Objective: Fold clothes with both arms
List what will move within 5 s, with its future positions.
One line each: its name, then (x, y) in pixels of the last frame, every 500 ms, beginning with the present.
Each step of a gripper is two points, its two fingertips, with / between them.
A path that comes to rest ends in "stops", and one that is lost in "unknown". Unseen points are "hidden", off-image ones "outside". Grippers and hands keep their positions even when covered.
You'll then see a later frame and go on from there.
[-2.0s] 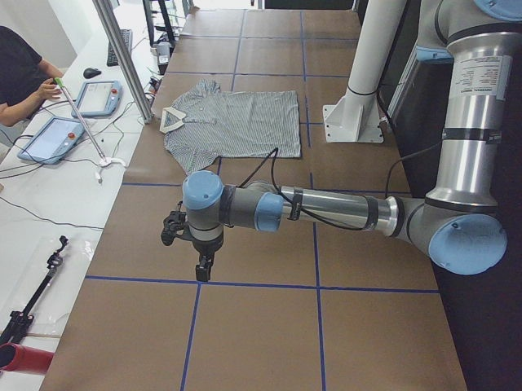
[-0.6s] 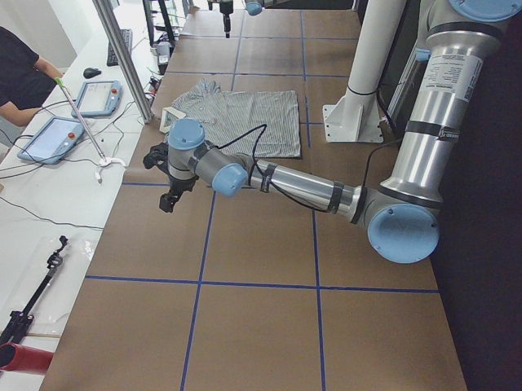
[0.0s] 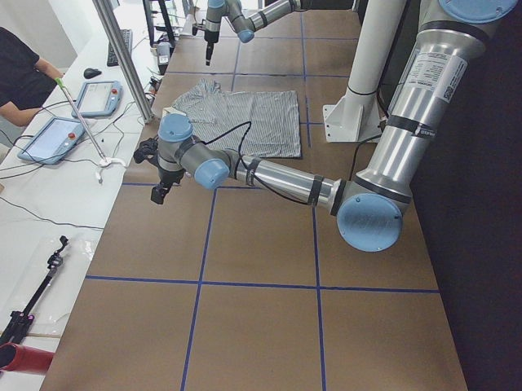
robot's left gripper: (161, 202)/(177, 184) (158, 196)/(173, 178) (158, 195)/(173, 176) (158, 195)/(172, 176) (158, 194)/(172, 175) (157, 193)/(171, 174) (157, 192)/(171, 173) (157, 193)/(171, 174) (156, 191)/(170, 172) (159, 181)/(171, 162) (184, 173)/(187, 155)
robot's right gripper: (209, 67)/(211, 60) (205, 78)/(206, 70) (204, 84)/(205, 75) (205, 85)/(205, 77) (205, 83)/(205, 82) (203, 81)/(203, 81) (203, 82)/(203, 82) (200, 94)/(200, 94) (197, 99)/(197, 95) (199, 97)/(201, 89) (210, 75)/(215, 68)

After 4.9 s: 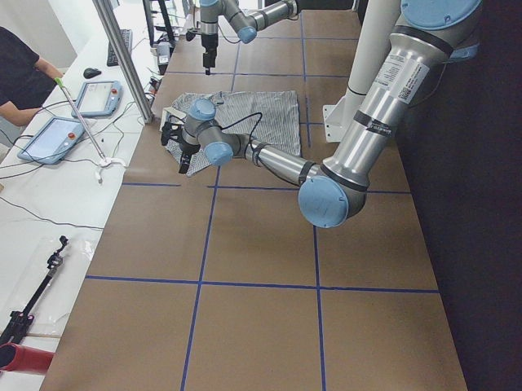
robot's left gripper: (181, 173)/(185, 154) (191, 173)/(193, 156) (190, 176)/(192, 160) (187, 181)/(190, 166) (188, 179)/(190, 165) (188, 175)/(189, 169) (187, 165)/(187, 164) (186, 138)/(186, 138) (200, 128)/(200, 128) (199, 127)/(199, 126) (203, 126)/(201, 115)

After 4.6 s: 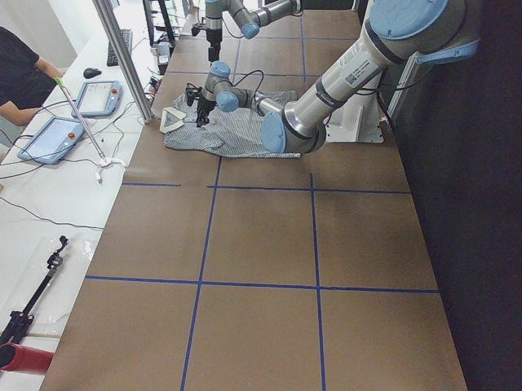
robot's left gripper: (199, 127)/(199, 125) (207, 126)/(205, 112) (219, 124)/(220, 109) (231, 121)/(233, 104) (233, 119)/(235, 103) (233, 119)/(235, 103) (233, 120)/(235, 103) (234, 125)/(236, 109) (260, 149)/(256, 133) (290, 157)/(282, 143) (295, 161)/(286, 147)
robot's right gripper: (214, 70)/(218, 63) (218, 71)/(222, 64) (244, 77)/(247, 70) (277, 91)/(281, 83) (288, 97)/(291, 88) (290, 98)/(293, 90) (292, 95)/(292, 94) (292, 93)/(292, 93) (291, 88)/(291, 88) stops

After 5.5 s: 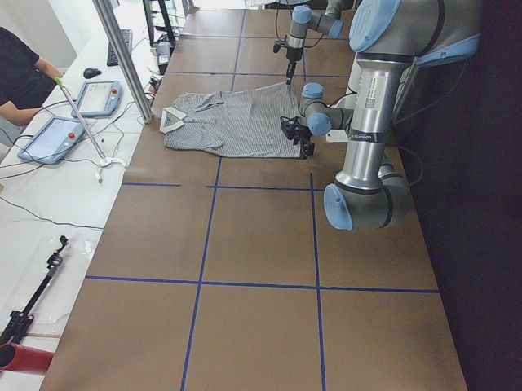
striped polo shirt: (235, 123) (235, 123) (235, 123) (235, 123) (235, 122) (235, 121) (248, 119) (266, 117) (261, 119) (257, 122) (254, 123)
robot's left gripper: (304, 159)/(296, 146) (303, 160)/(295, 147) (302, 161)/(293, 149) (299, 157)/(295, 151) (298, 154)/(297, 152) (298, 146)/(298, 146) (313, 138)/(313, 137) (335, 127)/(335, 127) (335, 121)/(335, 121) (304, 125)/(304, 125) (278, 138)/(278, 138)
robot's right gripper: (289, 85)/(289, 85) (289, 85)/(289, 85) (288, 85)/(288, 85) (288, 84)/(288, 84) (288, 84)/(288, 84) (290, 82)/(290, 81) (300, 76)/(300, 76) (318, 66)/(318, 66) (321, 66)/(321, 66) (284, 73)/(284, 73) (254, 69)/(254, 69)

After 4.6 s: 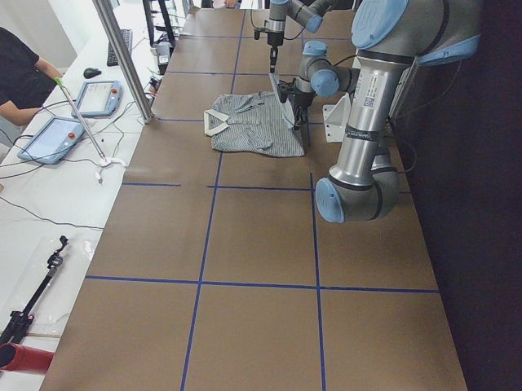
striped polo shirt: (256, 123) (253, 123) (250, 124) (247, 124) stops
robot's left gripper: (296, 130)/(296, 129) (271, 139)/(271, 139) (245, 142)/(245, 142) (228, 148)/(228, 148) (225, 152)/(225, 152) (225, 150)/(225, 149) (224, 149)/(224, 143) (228, 146)/(227, 131) (234, 136)/(233, 121) stops
robot's right gripper: (273, 74)/(273, 74) (250, 69)/(250, 69) (242, 74)/(242, 74) (229, 83)/(229, 82) (223, 83)/(223, 82) (223, 84)/(223, 84) (222, 85)/(224, 81) (230, 82)/(232, 76) (257, 87)/(259, 80) (268, 96)/(270, 88) (270, 96)/(271, 94)

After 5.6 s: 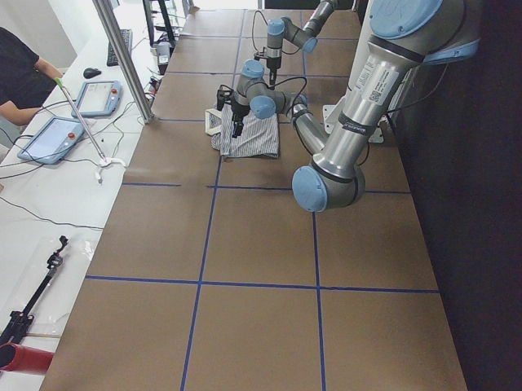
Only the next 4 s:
striped polo shirt: (245, 123) (263, 110) (272, 107) (279, 105) (282, 104) stops
robot's left gripper: (234, 137)/(234, 122) (235, 136)/(235, 120) (237, 134)/(237, 118) (250, 132)/(249, 116) (290, 133)/(283, 119) (297, 136)/(288, 123) (297, 139)/(289, 127) (297, 137)/(291, 128) (294, 131)/(294, 131)
robot's right gripper: (273, 92)/(273, 91) (294, 80)/(294, 80) (321, 77)/(321, 77) (318, 78)/(319, 72) (294, 69)/(297, 64) (287, 65)/(290, 61) stops

